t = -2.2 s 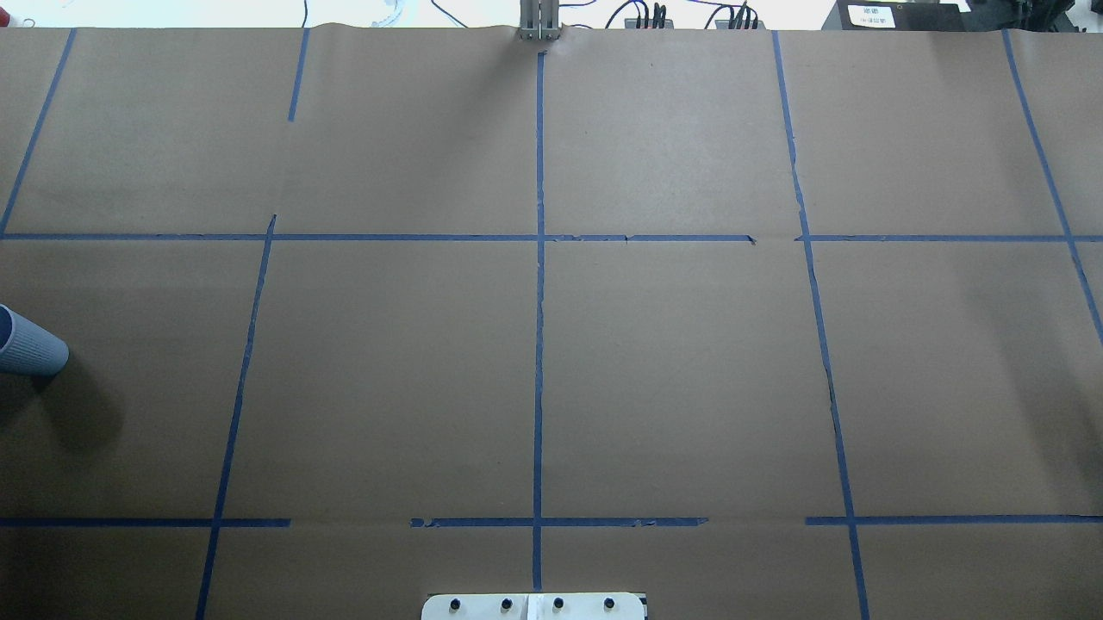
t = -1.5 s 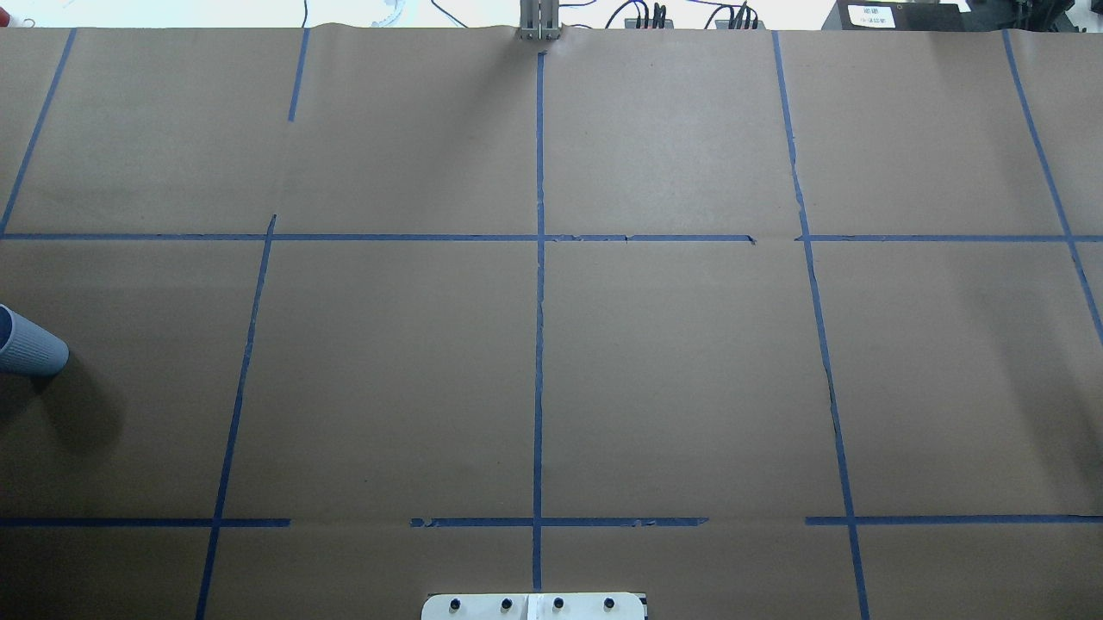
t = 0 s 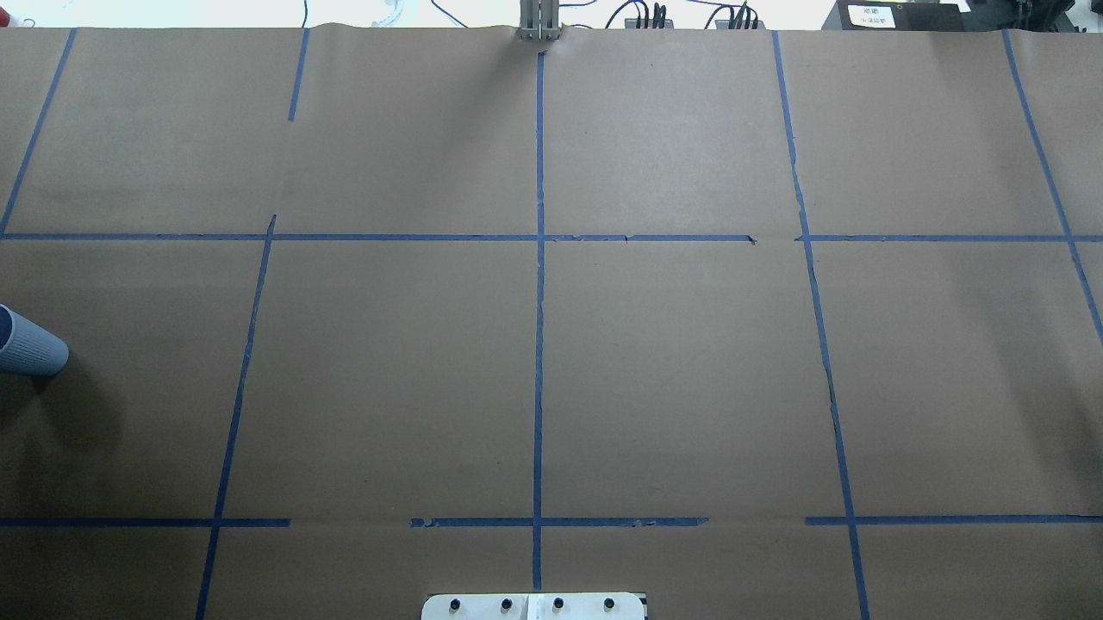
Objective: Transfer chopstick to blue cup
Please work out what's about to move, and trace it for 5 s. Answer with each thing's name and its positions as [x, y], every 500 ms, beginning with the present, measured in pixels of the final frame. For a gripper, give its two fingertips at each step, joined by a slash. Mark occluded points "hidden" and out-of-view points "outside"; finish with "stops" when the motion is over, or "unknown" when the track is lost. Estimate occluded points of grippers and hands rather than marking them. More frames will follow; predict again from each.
blue cup: [24, 341] [24, 341] [48, 321] [87, 289] [210, 287] [371, 298] [531, 309] [542, 311] stops
robot's left gripper: outside outside outside [21, 297]/[28, 298] [238, 250]/[241, 249] [468, 287]/[471, 286] [511, 311]/[515, 310] [508, 312]/[511, 312] [505, 319]/[516, 317] [476, 312]/[544, 300] [391, 280]/[467, 267]

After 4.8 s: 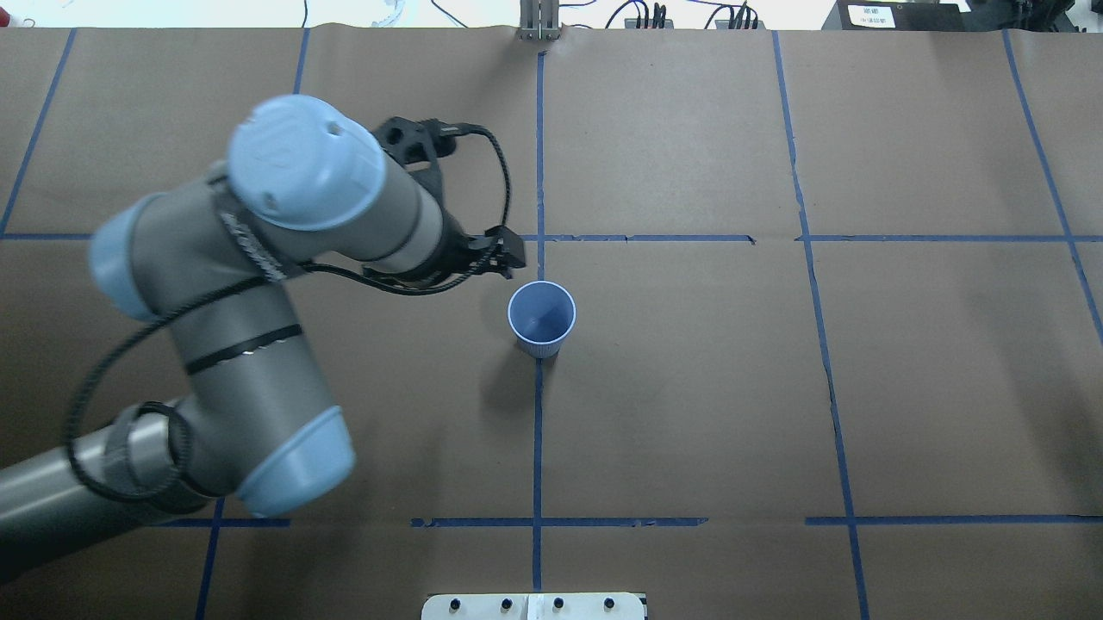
pink chopstick: hidden hidden hidden hidden hidden hidden hidden hidden [962, 186] [766, 208] [619, 245]
robot's left gripper: [430, 284]/[504, 271] [321, 273]/[396, 257] [307, 273]/[384, 255] [306, 276]/[382, 258] [305, 278]/[382, 260] [309, 280]/[385, 261] [308, 284]/[383, 265] [303, 285]/[379, 266] stops
robot's right gripper: outside outside outside outside outside outside outside outside outside [780, 220]/[787, 223] [609, 255]/[615, 260]

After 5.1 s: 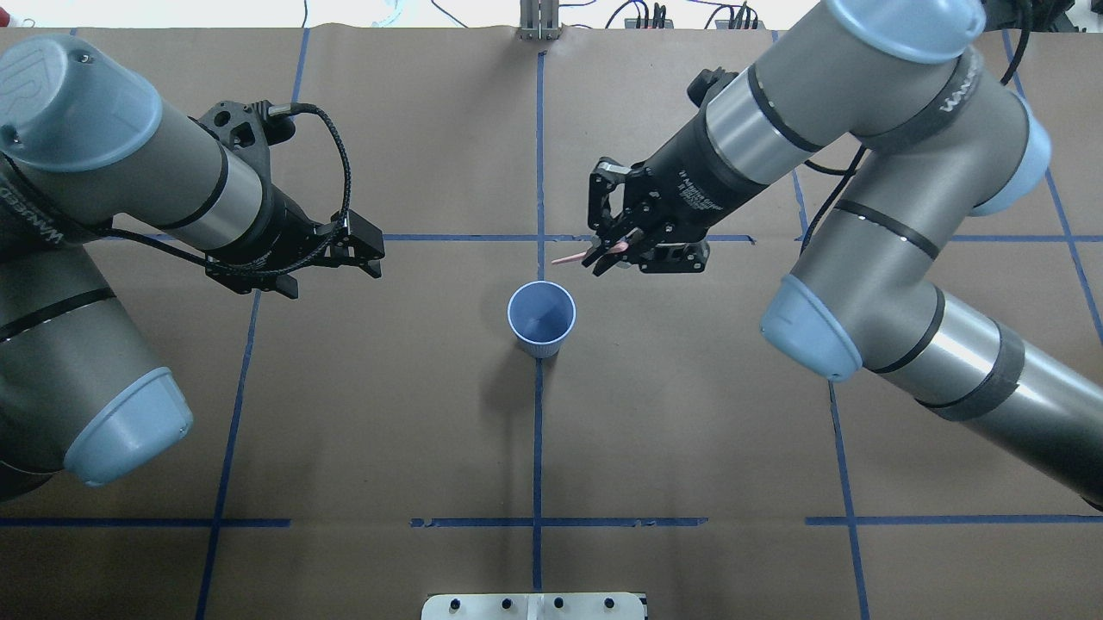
pink chopstick: [589, 253] [563, 287] [556, 297] [527, 338] stops
robot's left gripper: [299, 289]/[374, 270] [300, 290]/[375, 271] [300, 290]/[376, 271] [290, 293]/[366, 274] [188, 324]/[263, 320] [3, 301]/[77, 318] outside outside outside outside outside
robot's right gripper: [591, 262]/[597, 267] [560, 294]/[566, 299] [556, 300]/[564, 307] [581, 257]/[616, 290] [798, 197]/[857, 245] [1017, 222]/[1081, 239] outside outside outside outside outside

